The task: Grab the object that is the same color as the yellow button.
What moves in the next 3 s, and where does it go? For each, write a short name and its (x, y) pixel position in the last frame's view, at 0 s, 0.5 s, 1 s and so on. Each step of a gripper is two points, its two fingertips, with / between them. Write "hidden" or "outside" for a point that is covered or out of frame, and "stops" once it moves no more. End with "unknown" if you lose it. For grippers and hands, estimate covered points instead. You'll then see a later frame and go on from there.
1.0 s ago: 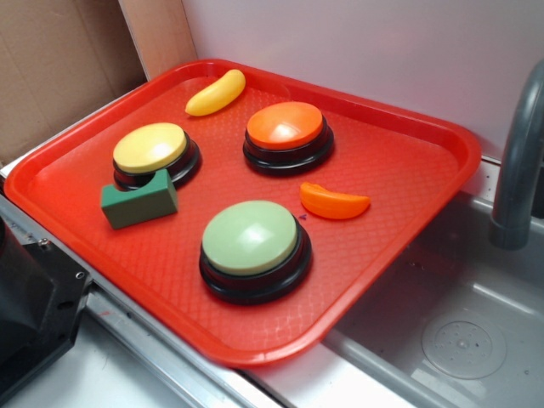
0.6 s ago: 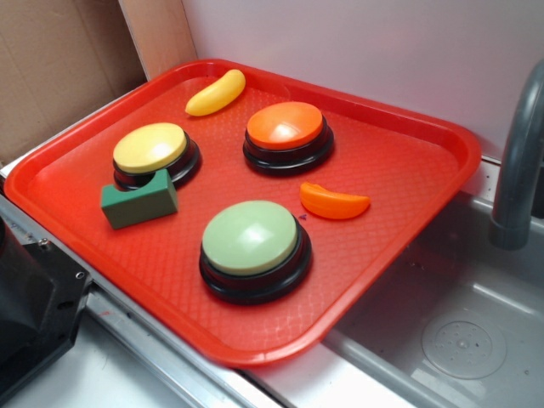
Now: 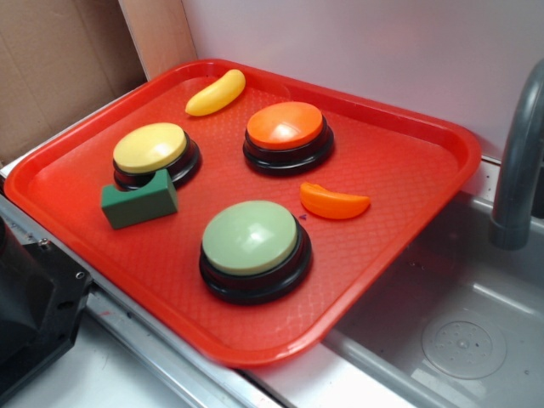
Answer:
yellow toy banana: (218, 94) (218, 94) (218, 94) (218, 94) (205, 96) (172, 78) (146, 18)
robot's right gripper: outside (146, 0)/(194, 24) (165, 53)/(206, 76) (205, 81)/(242, 100) (219, 96)/(245, 107) (181, 79)/(206, 90) (153, 3)/(176, 17)

